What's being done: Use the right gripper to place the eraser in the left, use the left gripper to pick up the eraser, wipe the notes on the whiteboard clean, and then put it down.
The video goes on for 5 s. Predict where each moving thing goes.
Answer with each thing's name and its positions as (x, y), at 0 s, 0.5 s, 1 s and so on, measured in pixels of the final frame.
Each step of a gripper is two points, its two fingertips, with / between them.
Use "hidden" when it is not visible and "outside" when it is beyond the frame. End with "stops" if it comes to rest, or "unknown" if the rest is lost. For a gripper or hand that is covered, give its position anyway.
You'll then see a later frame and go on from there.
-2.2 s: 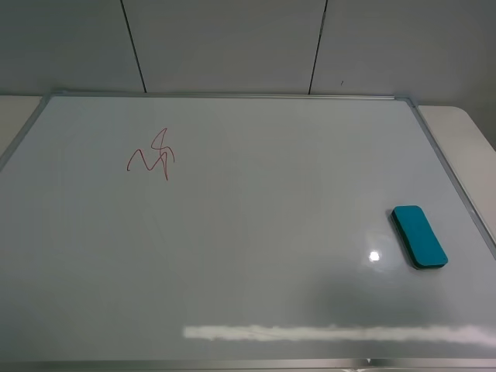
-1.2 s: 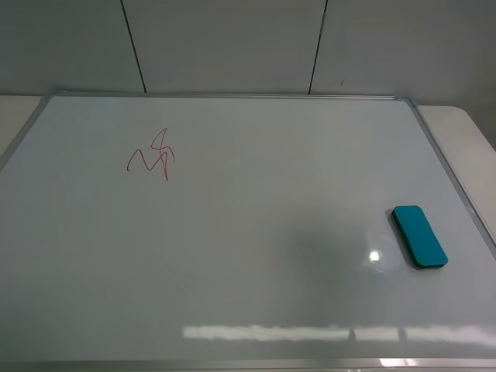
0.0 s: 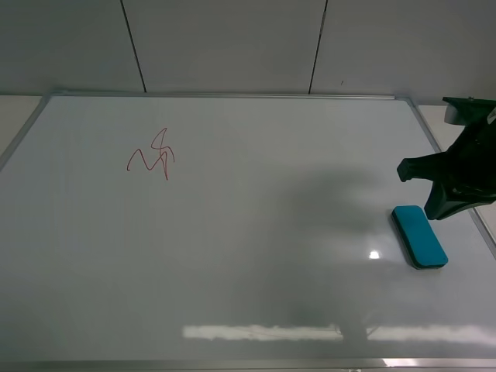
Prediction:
teal whiteboard eraser: (419, 237) (419, 237) (419, 237) (419, 237) (400, 233) (292, 213) (239, 218) (182, 219) (108, 229) (79, 221) (78, 221)
right gripper: (426, 214)/(431, 219) (429, 219)/(433, 223) (430, 225)/(435, 229) (424, 239)/(430, 242) (405, 235)/(410, 238) (299, 213)/(303, 216) (243, 219)/(247, 222) (183, 220)/(187, 223) (104, 229)/(108, 232) (77, 206)/(82, 210) (84, 168)/(89, 172)

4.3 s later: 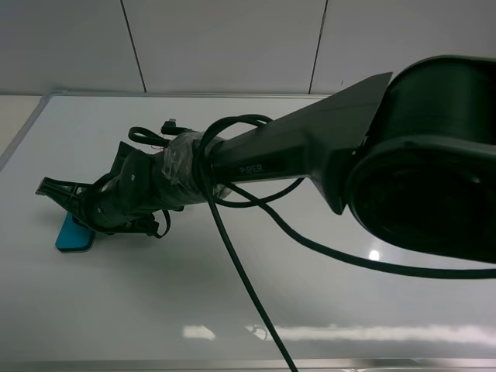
right gripper: (74, 220)/(79, 223) (81, 182)/(86, 185) (87, 153)/(91, 157) outside outside outside outside outside outside outside outside

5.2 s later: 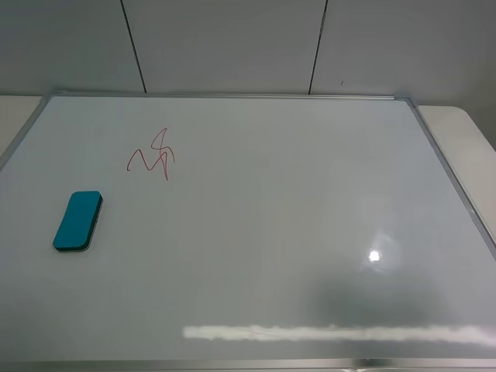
left gripper: outside outside outside outside outside (11, 173)/(83, 172) (47, 199)/(112, 197) (40, 212)/(103, 214) (42, 215)/(105, 215) (45, 218)/(106, 218) (54, 220)/(98, 221)

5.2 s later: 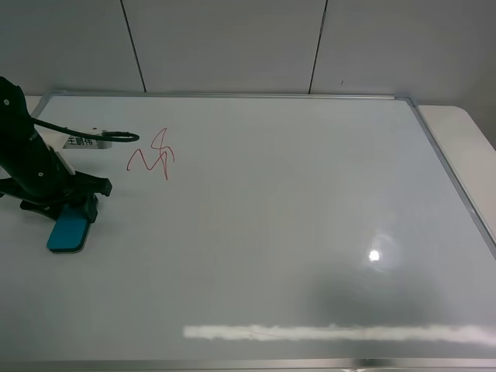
teal whiteboard eraser: (73, 222) (72, 216) (88, 170) (106, 160) (135, 167) (166, 177) (190, 184) (174, 174) (116, 148) (112, 149) (149, 149)
left gripper: (59, 219)/(91, 221) (59, 213)/(92, 214) (74, 167)/(106, 168) (93, 156)/(122, 158) (124, 161)/(151, 166) (157, 171)/(184, 178) (182, 177)/(208, 186) (165, 168)/(192, 176) (104, 145)/(131, 148) (99, 145)/(127, 148) (138, 145)/(165, 149)

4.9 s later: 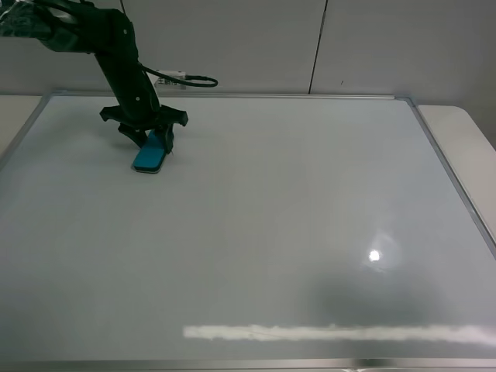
teal whiteboard eraser: (153, 151) (138, 142) (124, 134) (145, 140) (177, 151) (172, 139) (157, 121) (176, 123) (195, 124) (168, 118) (140, 113)
left gripper: (142, 146)/(168, 151) (127, 139)/(153, 143) (113, 131)/(138, 135) (135, 135)/(160, 142) (169, 144)/(193, 154) (165, 131)/(188, 141) (149, 112)/(171, 122) (168, 113)/(190, 124) (187, 114)/(209, 126) (160, 108)/(182, 120) (132, 104)/(154, 114)

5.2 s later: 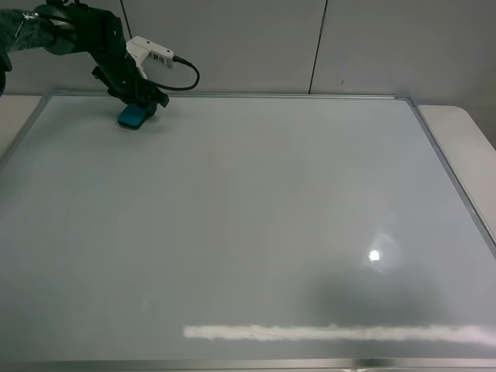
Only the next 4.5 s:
teal whiteboard eraser: (137, 113) (144, 117) (149, 133) (152, 173) (152, 192) stops
left gripper: (129, 104)/(152, 114) (134, 111)/(160, 120) (136, 131)/(167, 135) (137, 171)/(170, 170) (137, 190)/(171, 188) (134, 184)/(180, 184) (127, 179)/(185, 180) outside outside outside

